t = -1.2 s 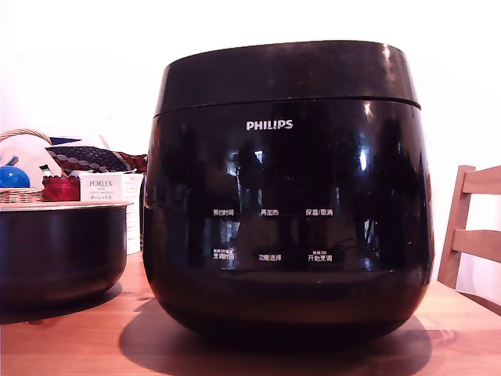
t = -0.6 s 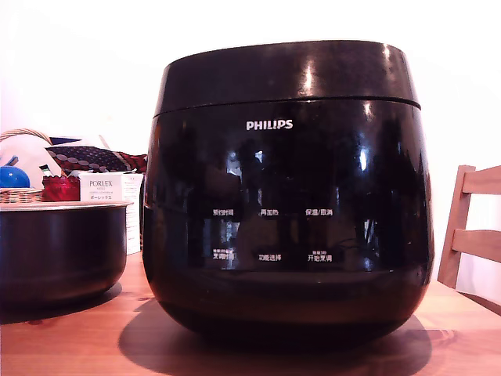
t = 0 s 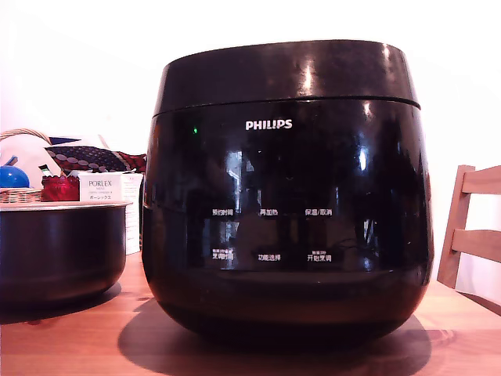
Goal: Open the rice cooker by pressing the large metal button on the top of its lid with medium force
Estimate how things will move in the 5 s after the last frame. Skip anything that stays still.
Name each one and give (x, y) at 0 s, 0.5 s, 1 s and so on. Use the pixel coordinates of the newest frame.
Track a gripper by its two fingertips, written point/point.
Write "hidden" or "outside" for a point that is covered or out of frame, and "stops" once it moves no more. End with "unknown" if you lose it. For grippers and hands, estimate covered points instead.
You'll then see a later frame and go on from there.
black rice cooker lid: (287, 77) (287, 77) (287, 77) (287, 77) (287, 77) (287, 77) (287, 77) (287, 77) (287, 69) (286, 61) (286, 52)
black robot gripper: outside outside outside outside (286, 16)/(282, 23) (284, 28)/(280, 35) (283, 40)/(279, 46) (283, 47)/(279, 53) (258, 32)/(253, 37) (232, 16)/(228, 21) (206, 1)/(202, 5)

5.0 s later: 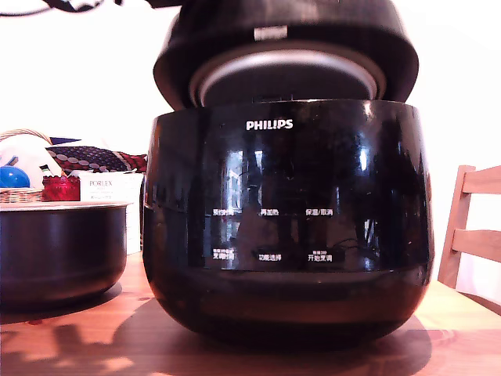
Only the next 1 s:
black robot gripper: (206, 1)/(202, 5) (162, 1)/(159, 6) (82, 0)/(79, 5)

